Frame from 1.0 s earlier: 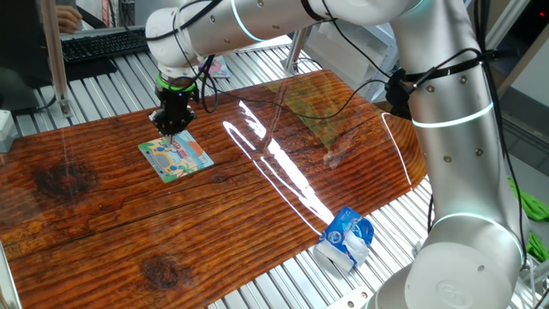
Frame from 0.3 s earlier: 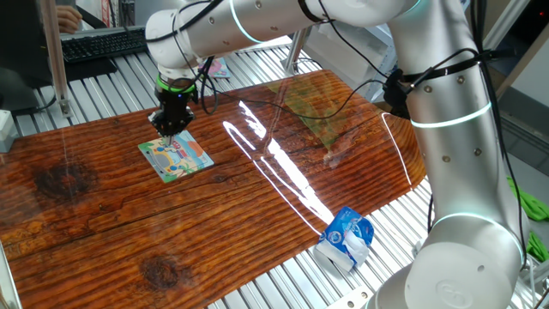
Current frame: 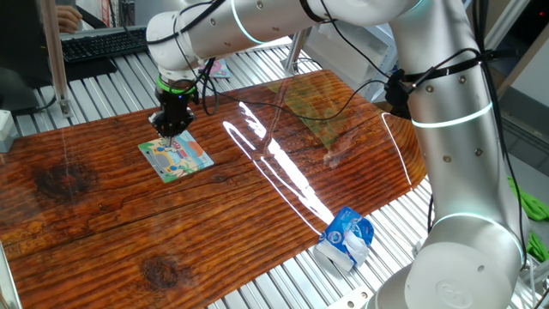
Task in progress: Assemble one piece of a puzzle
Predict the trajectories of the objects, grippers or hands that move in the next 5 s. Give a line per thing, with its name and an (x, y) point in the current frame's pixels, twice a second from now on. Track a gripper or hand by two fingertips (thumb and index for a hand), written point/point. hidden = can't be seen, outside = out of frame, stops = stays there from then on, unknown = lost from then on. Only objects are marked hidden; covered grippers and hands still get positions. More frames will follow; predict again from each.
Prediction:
human hand: (78, 14)/(81, 18) (78, 14)/(81, 18) (78, 14)/(81, 18) (78, 14)/(81, 18) (78, 14)/(81, 18) (78, 14)/(81, 18) (78, 14)/(81, 18) (77, 15)/(81, 20) (77, 16)/(81, 22) (78, 19)/(83, 26) (105, 18)/(112, 23)
gripper: (168, 145)/(168, 145) (169, 146)/(169, 146) (168, 146)/(168, 146) (168, 146)/(168, 146) (168, 146)/(168, 146) (170, 140)/(170, 140) (180, 132)/(180, 132) (194, 126)/(194, 126) (208, 125)/(208, 125) (216, 126)/(216, 126) (218, 124)/(218, 124)

